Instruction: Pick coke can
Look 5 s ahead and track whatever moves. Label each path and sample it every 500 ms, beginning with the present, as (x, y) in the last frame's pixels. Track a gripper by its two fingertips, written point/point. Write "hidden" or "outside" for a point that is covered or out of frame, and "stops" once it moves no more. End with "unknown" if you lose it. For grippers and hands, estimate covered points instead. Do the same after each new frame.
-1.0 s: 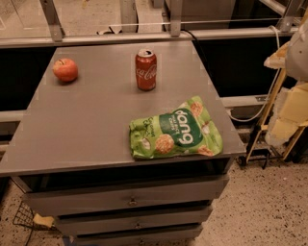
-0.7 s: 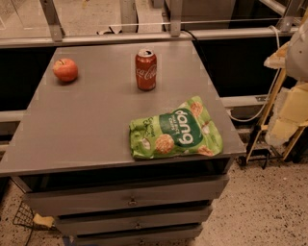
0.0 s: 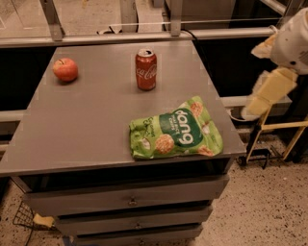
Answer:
red Coca-Cola can: (146, 70) (146, 70) (146, 70) (146, 70) (146, 70) (146, 70) (146, 70) (144, 71) (138, 73) (145, 67) (151, 60)
robot gripper: (247, 116)/(253, 52) (230, 106)/(240, 47) (213, 95)/(226, 43) (196, 87)/(211, 41) (176, 86)/(194, 43) (157, 85)/(176, 45) (141, 83)/(160, 45) (135, 81)/(151, 51) (130, 76)/(140, 60) (138, 71)/(145, 56) (146, 66)/(150, 52)

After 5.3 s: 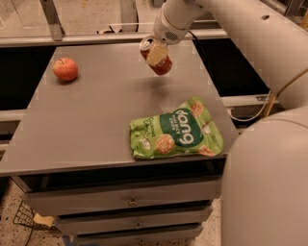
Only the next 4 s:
red Coca-Cola can: (156, 56) (155, 62) (154, 69) (150, 76) (143, 81) (141, 80) stops
robot gripper: (151, 63)/(153, 49) (150, 71)/(151, 57) (150, 78)/(148, 64) (147, 87)/(143, 72) (140, 95)/(134, 78) (139, 94)/(132, 77) (142, 96)/(129, 73) (149, 100)/(126, 67) (159, 99)/(136, 57)

